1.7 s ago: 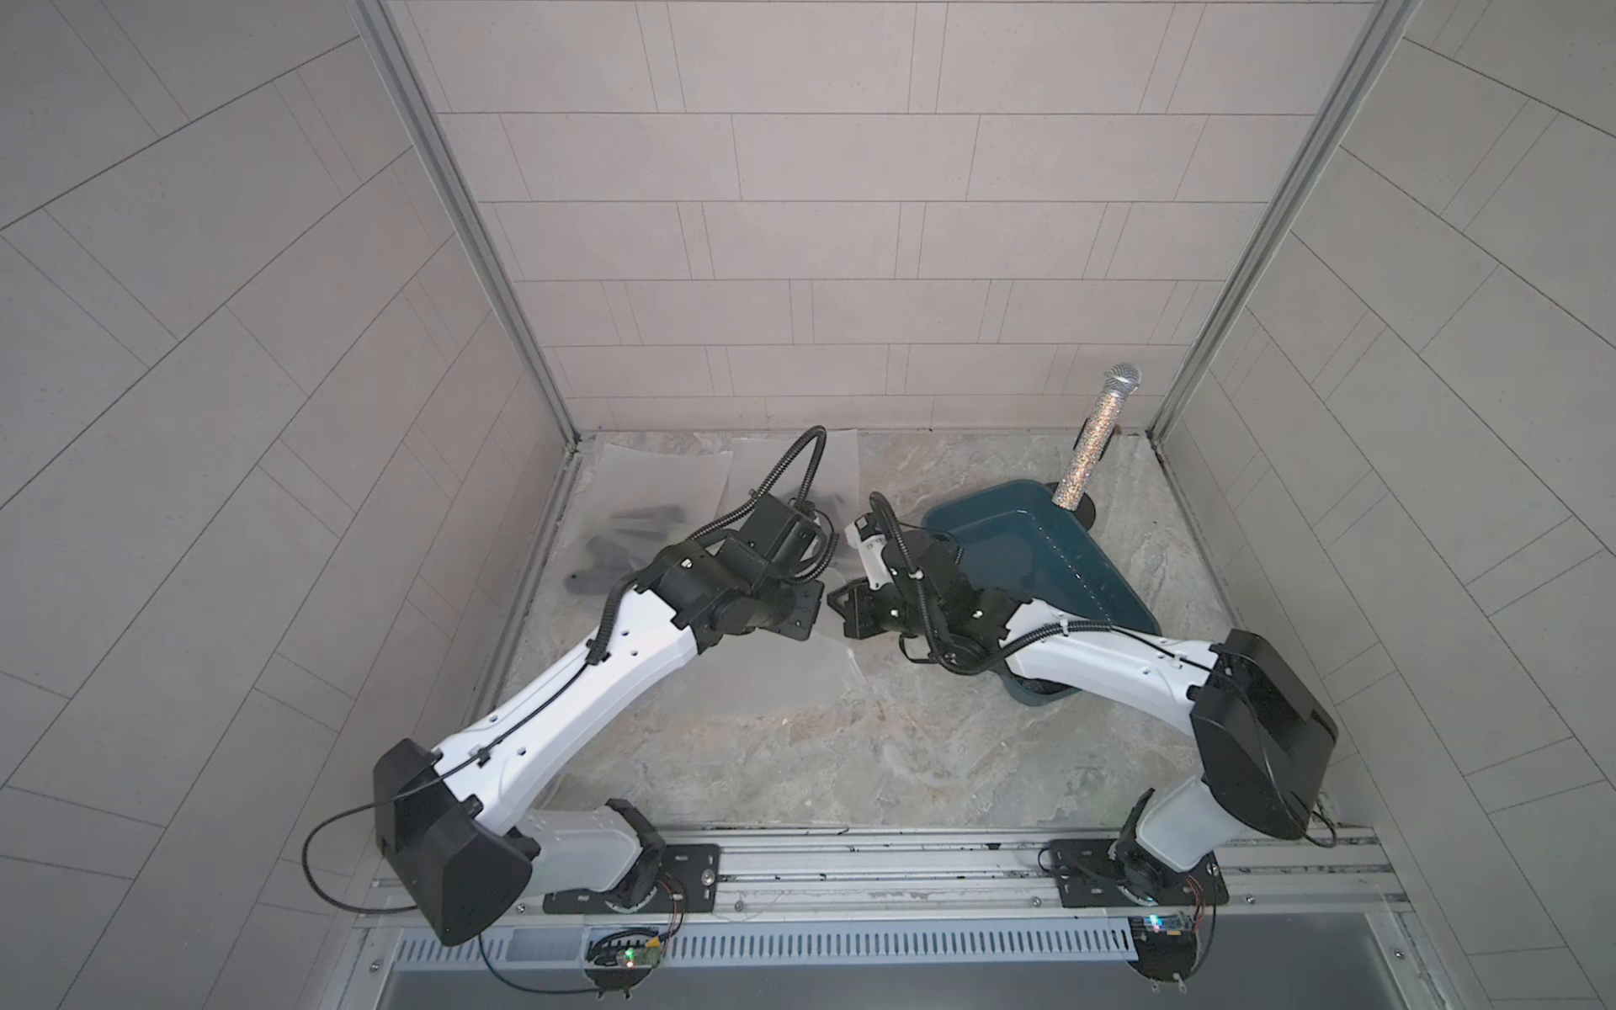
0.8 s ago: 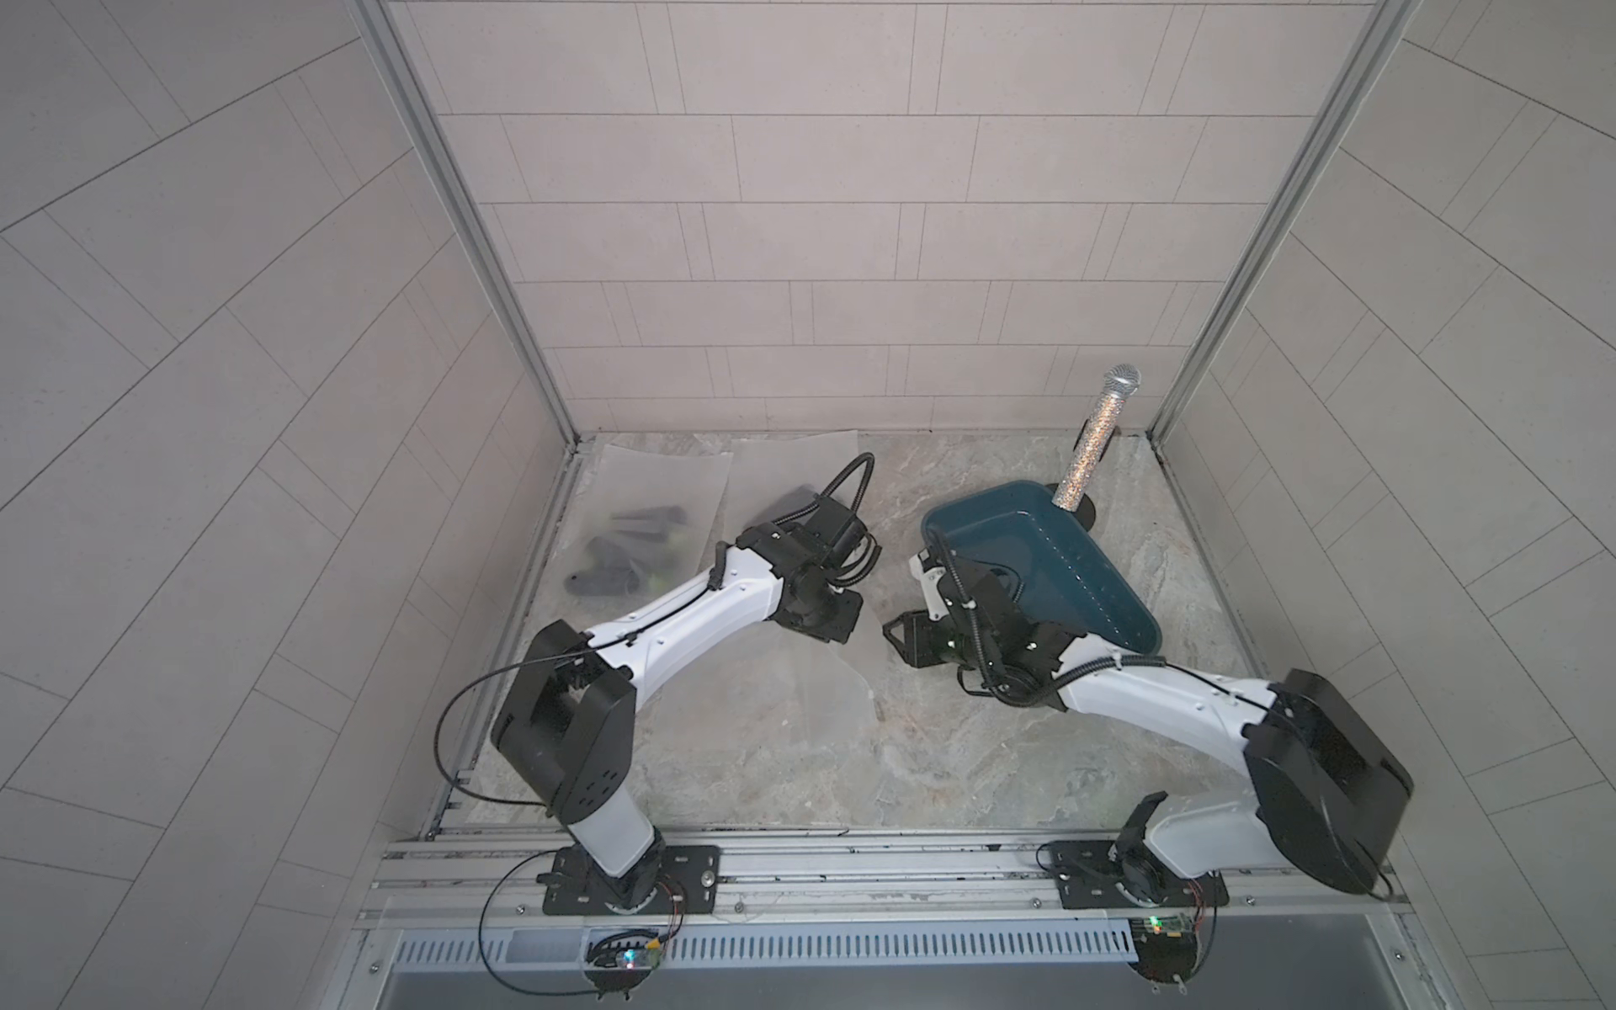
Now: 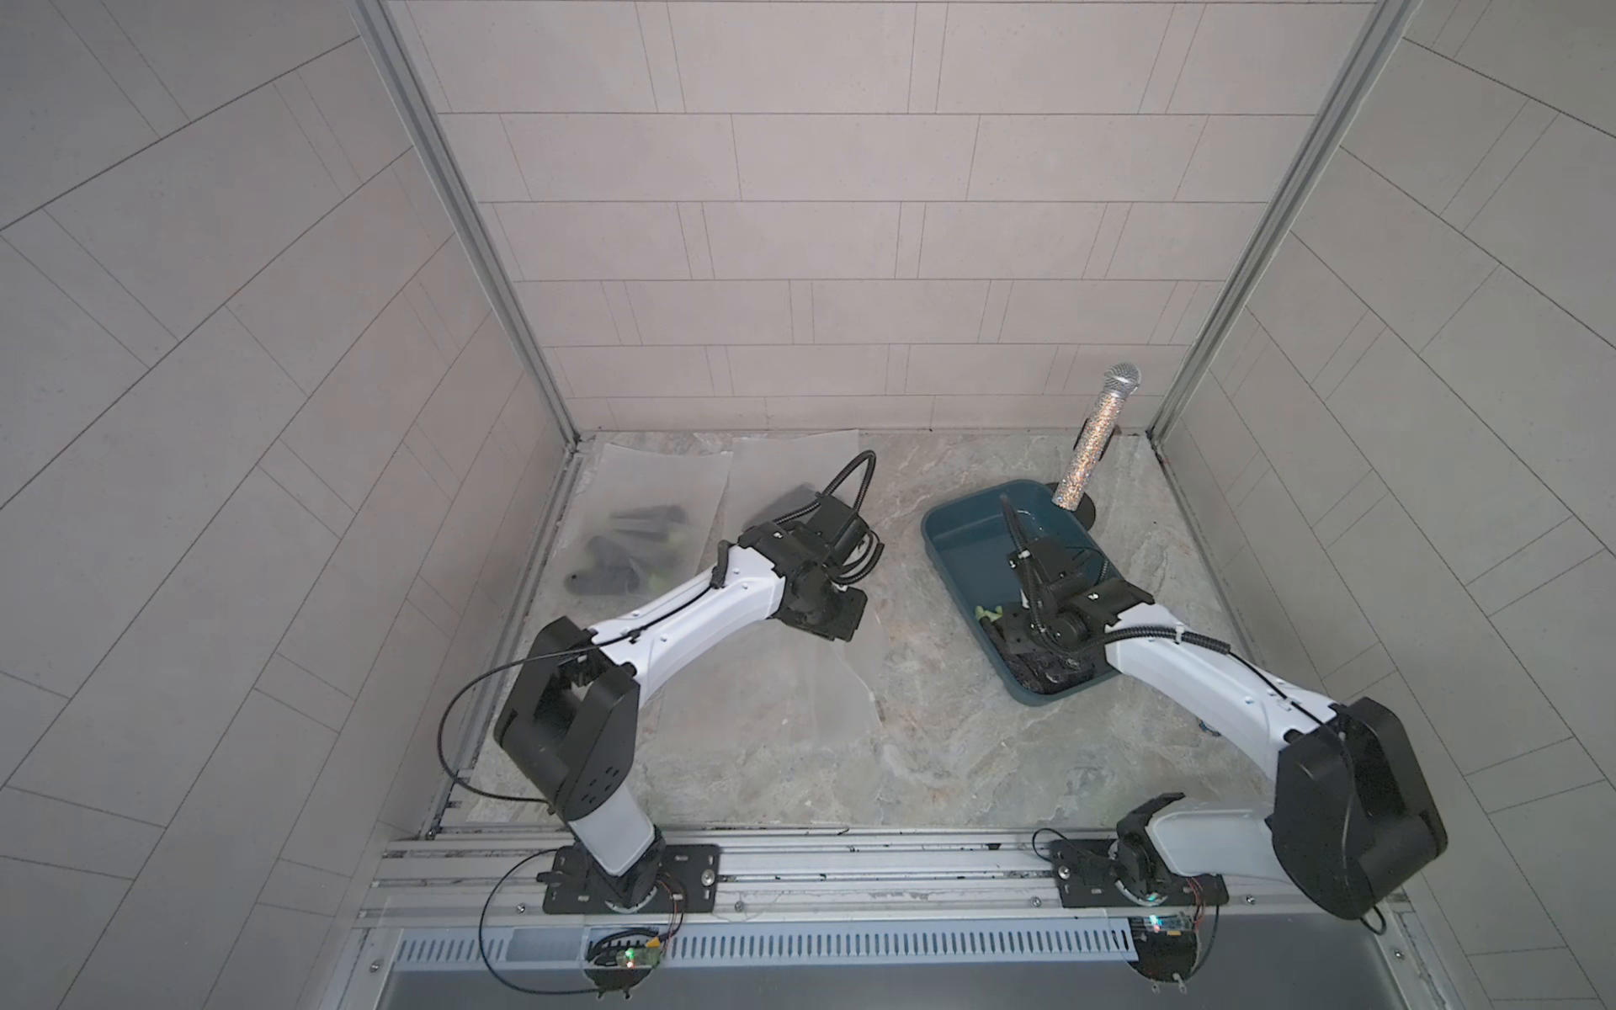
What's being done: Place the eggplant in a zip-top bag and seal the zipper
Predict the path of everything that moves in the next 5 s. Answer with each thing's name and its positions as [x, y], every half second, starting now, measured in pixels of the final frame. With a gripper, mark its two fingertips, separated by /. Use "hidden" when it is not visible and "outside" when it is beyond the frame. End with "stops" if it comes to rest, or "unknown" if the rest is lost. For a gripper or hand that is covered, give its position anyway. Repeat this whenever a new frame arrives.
translucent zip-top bag: [778, 684] [778, 684] [778, 684] [778, 684] [778, 684] [778, 680] [782, 665] [785, 651] stops
dark purple eggplant: [1053, 646] [1053, 645] [1059, 642] [1065, 640] [1055, 621] [983, 565] [911, 569] [871, 598] [862, 620] stops
left gripper: [846, 631]/[838, 636] [848, 631]/[840, 636] [848, 631]/[841, 636] [848, 631]/[841, 636] [848, 631]/[841, 636] [846, 624]/[839, 629] [853, 610]/[847, 616] [854, 599]/[850, 607] [846, 597]/[843, 605] stops
right gripper: [1002, 634]/[1028, 656] [1017, 636]/[1049, 651] [1032, 626]/[1067, 634] [1042, 619]/[1076, 622] [1039, 602]/[1068, 604] [975, 555]/[989, 574] [907, 559]/[914, 584] [865, 588]/[873, 613] [852, 611]/[865, 636] [842, 605]/[856, 634] [893, 583]/[905, 617]

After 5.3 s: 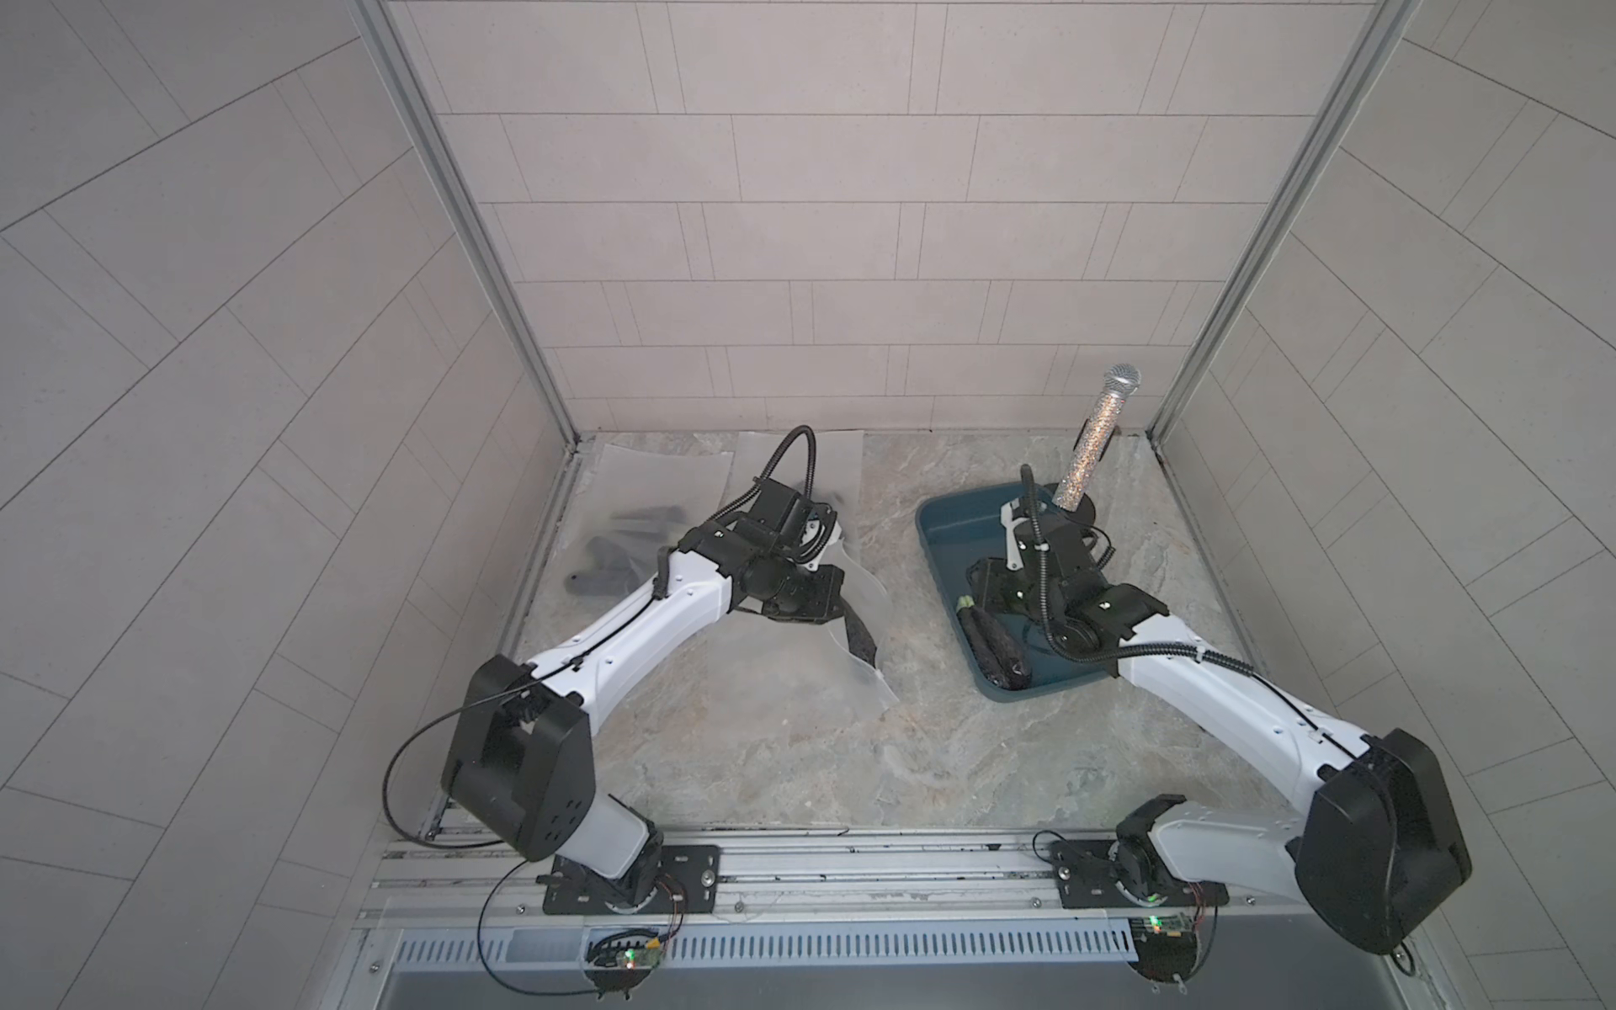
dark purple eggplant: [853, 629] [853, 629] [853, 629] [853, 629] [853, 629] [855, 629] [858, 629] [857, 641] [849, 652] [840, 654] [836, 656]
dark purple eggplant: [992, 641] [996, 640] [999, 639] [1010, 603] [937, 556] [892, 562] [871, 593] [881, 608] [885, 624] [865, 624] [850, 627]
right gripper: [970, 573]/[980, 609] [977, 596]/[994, 623] [984, 619]/[1009, 638] [997, 603]/[1020, 619] [929, 557]/[941, 581] [883, 568]/[895, 593] [861, 601]/[876, 626] [870, 614]/[885, 637] [872, 625]/[887, 648] [851, 621]/[870, 646] [868, 609]/[888, 646]

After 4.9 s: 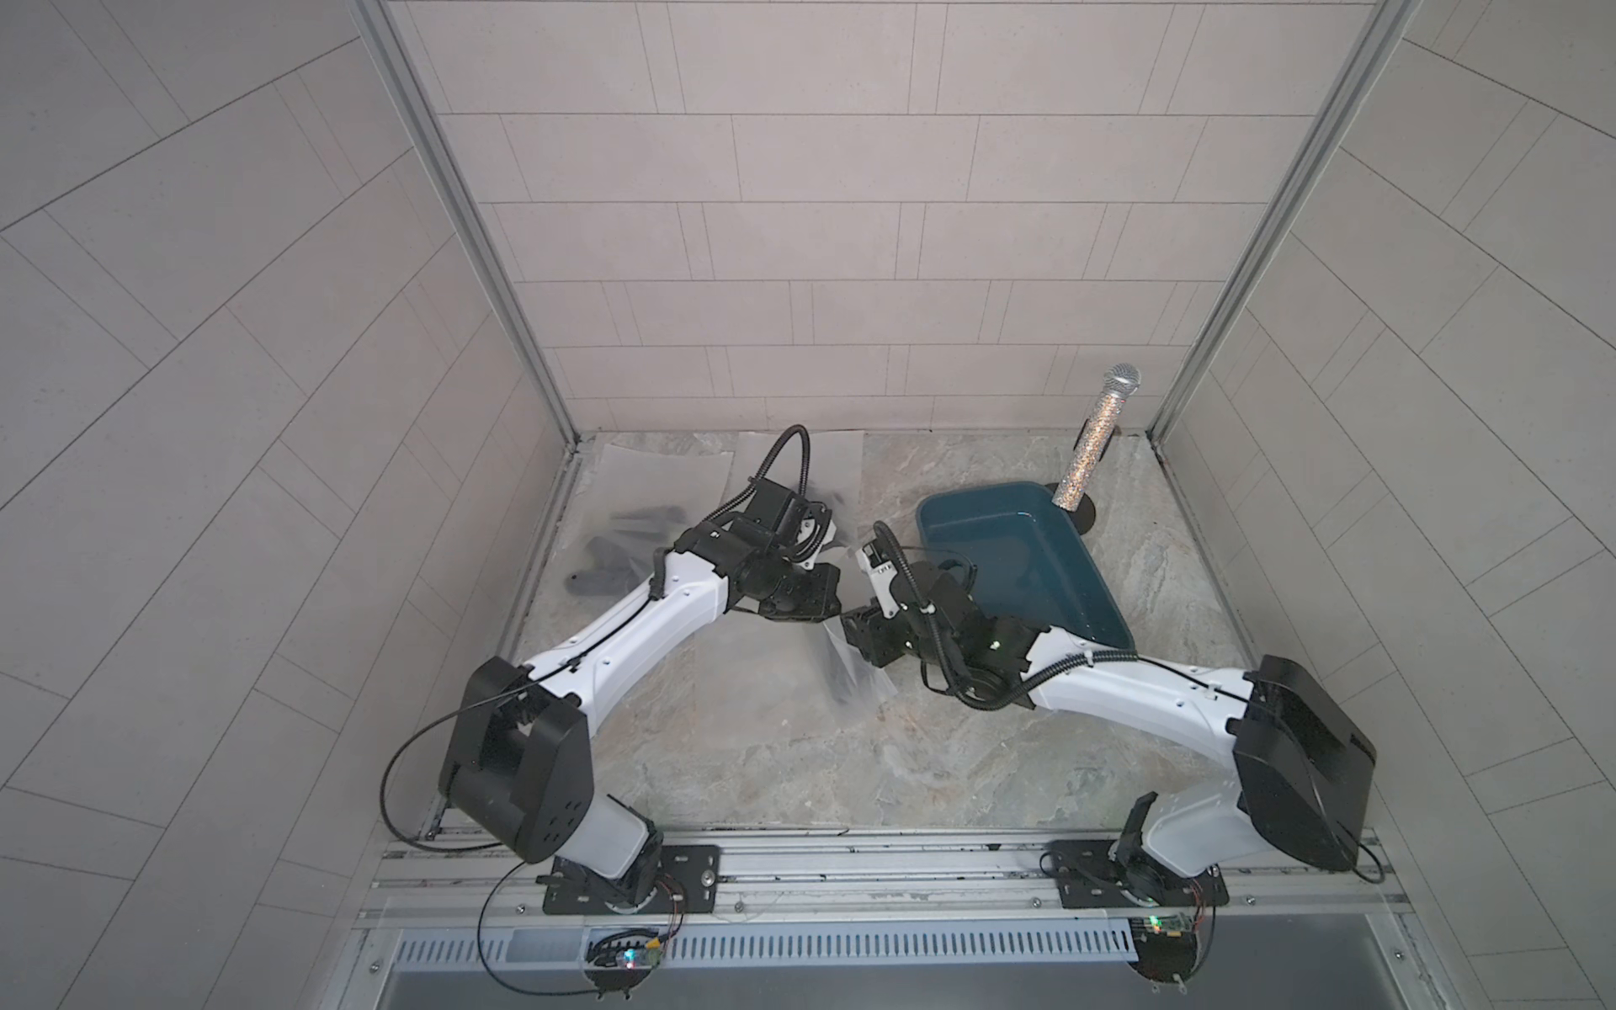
slender dark eggplant: hidden [975, 641] [975, 641] [977, 641] [990, 566] [897, 572] [867, 593] stops
right gripper: [843, 619]/[866, 656] [965, 568]/[977, 606] [962, 621]/[982, 651] [967, 631]/[987, 646] [975, 561]/[992, 581] [886, 575]/[898, 598] [855, 600]/[869, 623] stops

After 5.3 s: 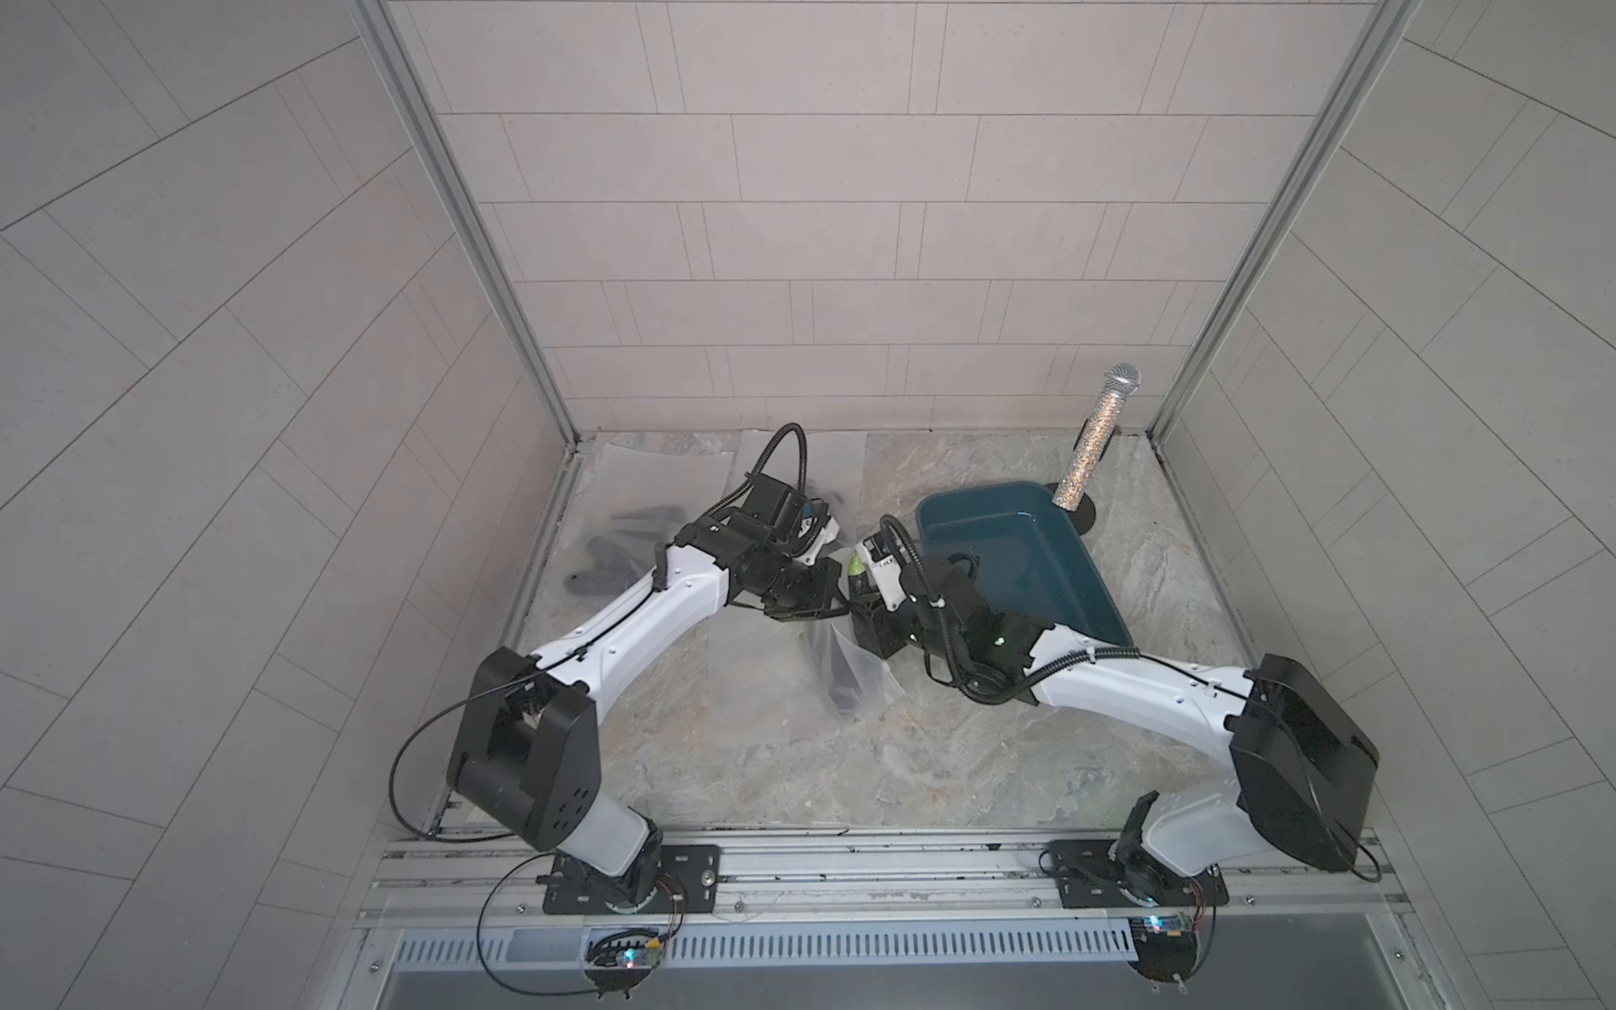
dark purple eggplant: [833, 662] [833, 662] [838, 656] [822, 659] [812, 658] [801, 657] stops
slender dark eggplant: [864, 609] [862, 602] [861, 593] [840, 614] [830, 618] [819, 622] stops
right gripper: [851, 606]/[864, 629] [848, 601]/[862, 624] [846, 591]/[861, 614] [847, 592]/[862, 628] [897, 578]/[911, 611] [948, 563]/[961, 594] [1008, 617]/[1051, 634] [1020, 650]/[1078, 662] [981, 626]/[1035, 643] [942, 607]/[993, 620] [935, 619]/[982, 625]

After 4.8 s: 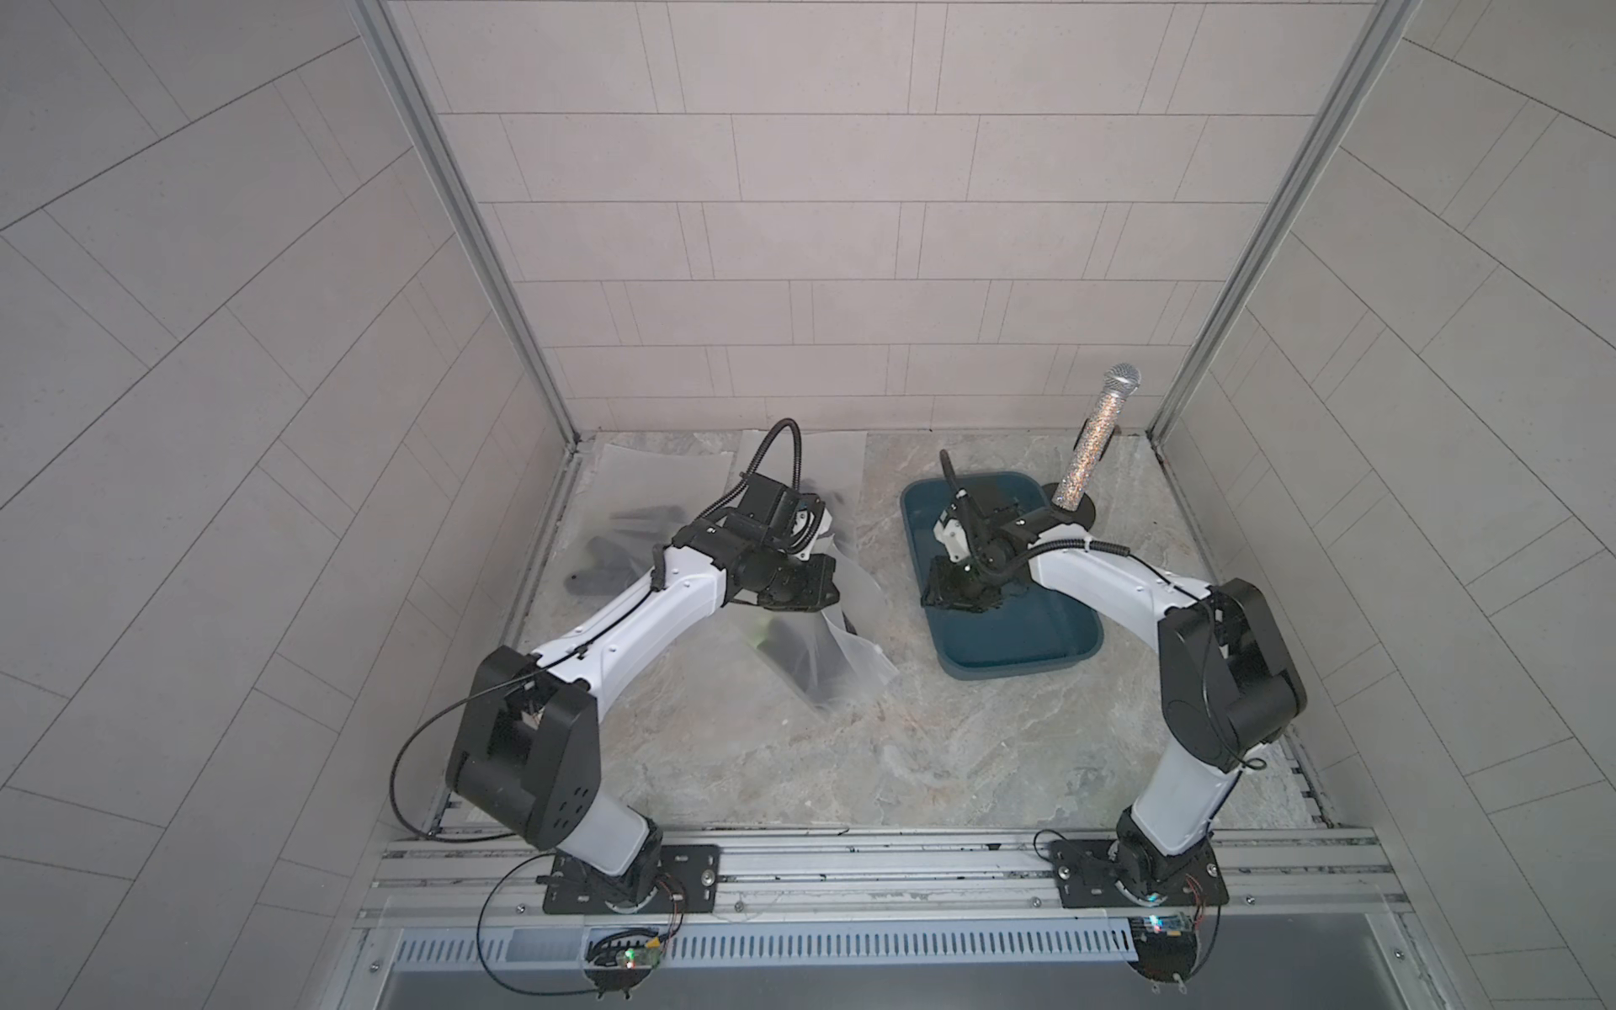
translucent zip-top bag: [800, 631] [800, 631] [800, 631] [800, 631] [801, 631] [812, 624] [846, 601] [856, 609] [864, 618] stops
dark purple eggplant: [798, 659] [798, 659] [798, 659] [798, 659] [798, 659] [811, 651] [861, 624] [874, 634] stops
dark purple eggplant: [821, 649] [821, 649] [821, 649] [821, 649] [821, 648] [830, 640] [866, 609] [879, 619] stops
slender dark eggplant: [816, 626] [816, 626] [816, 626] [816, 626] [816, 626] [824, 617] [853, 583] [864, 603] stops
left gripper: [838, 593]/[836, 601] [838, 593]/[836, 601] [838, 593]/[836, 601] [836, 590]/[833, 598] [836, 588]/[833, 596] [835, 586]/[832, 594] [831, 576]/[828, 583] [833, 548]/[864, 578] [877, 552]/[902, 583] [895, 553]/[915, 580] [899, 553]/[916, 578]
right gripper: [922, 598]/[972, 609] [948, 636]/[990, 640] [926, 604]/[947, 622] [883, 666]/[913, 692] [871, 655]/[894, 681] [887, 648]/[892, 655] [914, 591]/[919, 598] [919, 578]/[924, 586] stops

